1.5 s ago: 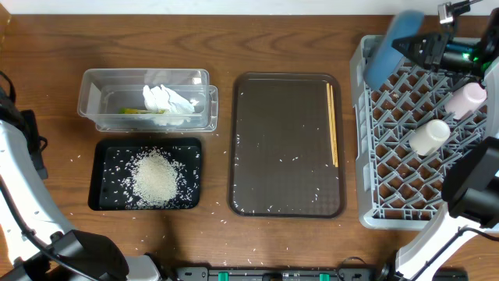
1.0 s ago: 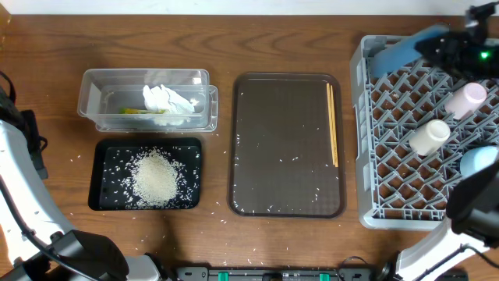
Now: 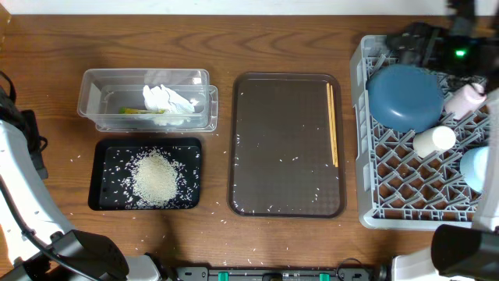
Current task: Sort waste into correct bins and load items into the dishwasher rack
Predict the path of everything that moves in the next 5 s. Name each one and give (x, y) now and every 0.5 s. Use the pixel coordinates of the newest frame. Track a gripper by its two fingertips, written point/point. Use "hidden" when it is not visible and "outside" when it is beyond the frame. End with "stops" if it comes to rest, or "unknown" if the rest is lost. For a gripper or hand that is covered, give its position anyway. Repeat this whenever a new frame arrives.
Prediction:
wooden chopstick: (331, 125) (331, 125) (331, 125) (331, 125) (331, 125) (331, 125) (331, 125) (346, 120) (364, 114) (383, 107) (381, 125)
robot's right gripper: (380, 42)/(414, 50) (316, 89)/(344, 89) (314, 103)/(329, 103) (315, 100)/(330, 100) (321, 97)/(334, 97) (320, 98)/(333, 99) (320, 105)/(332, 105) (321, 110)/(329, 111) (321, 120)/(321, 120) (373, 87)/(373, 87) (377, 104)/(377, 104)

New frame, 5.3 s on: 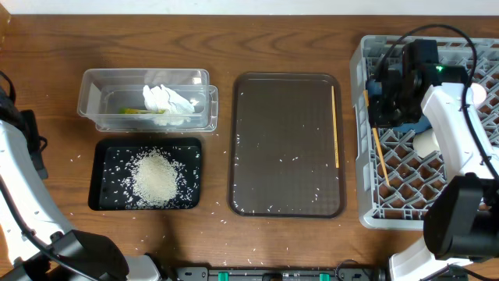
wooden chopstick: (377, 139) (379, 141) (373, 162) stops
wooden chopstick: (334, 126) (334, 126) (334, 126) (334, 126) (334, 126) (334, 126) (334, 126) (334, 126) (334, 126) (334, 126) (324, 128)
robot's right gripper: (372, 121)/(372, 121) (386, 121)/(386, 121) (369, 124)/(389, 126) (372, 108)/(400, 111) (328, 100)/(360, 94) (304, 102)/(340, 94) (308, 116)/(334, 116) (314, 121)/(337, 121) (317, 117)/(338, 117) (315, 119)/(337, 120) (320, 121)/(326, 121)

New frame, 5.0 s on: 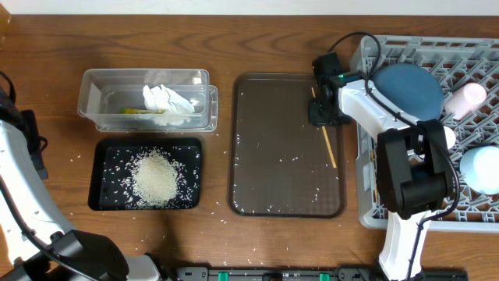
wooden chopstick: (324, 128) (320, 130) (339, 114) (379, 91) (385, 111) (375, 136) stops
robot's right gripper: (320, 121)/(326, 121) (320, 122)/(320, 122) (326, 114)/(326, 114) (391, 82)/(391, 82) (383, 106)/(384, 106) (371, 113)/(389, 114) (384, 107)/(414, 111) (382, 156)/(428, 166) (381, 169)/(427, 180) (374, 156)/(420, 158) (367, 155)/(412, 150)

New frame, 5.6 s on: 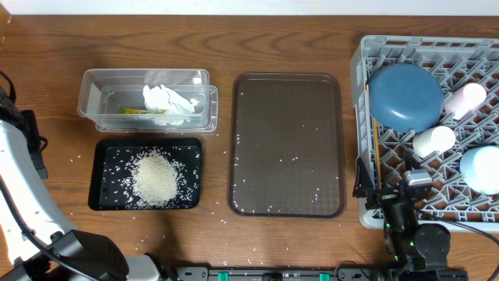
robot's left gripper: (29, 178)/(22, 139) (29, 178)/(22, 139) (29, 178)/(22, 139) (29, 178)/(22, 139) (29, 178)/(22, 139) (29, 178)/(22, 139) (29, 178)/(22, 139) (29, 178)/(22, 139) (38, 192)/(37, 153) (59, 177)/(69, 137) (98, 188)/(124, 159)

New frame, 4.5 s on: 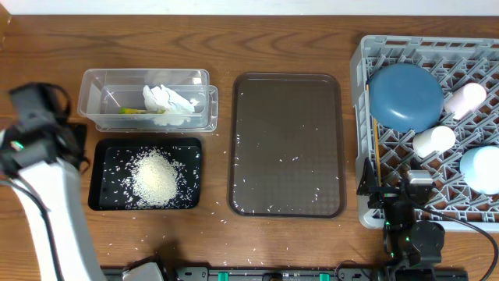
robot's left gripper: (59, 177)/(69, 137) (98, 188)/(124, 159) (117, 173)/(150, 157) (135, 163)/(168, 157) (131, 159)/(167, 155) (128, 163)/(164, 157) stops

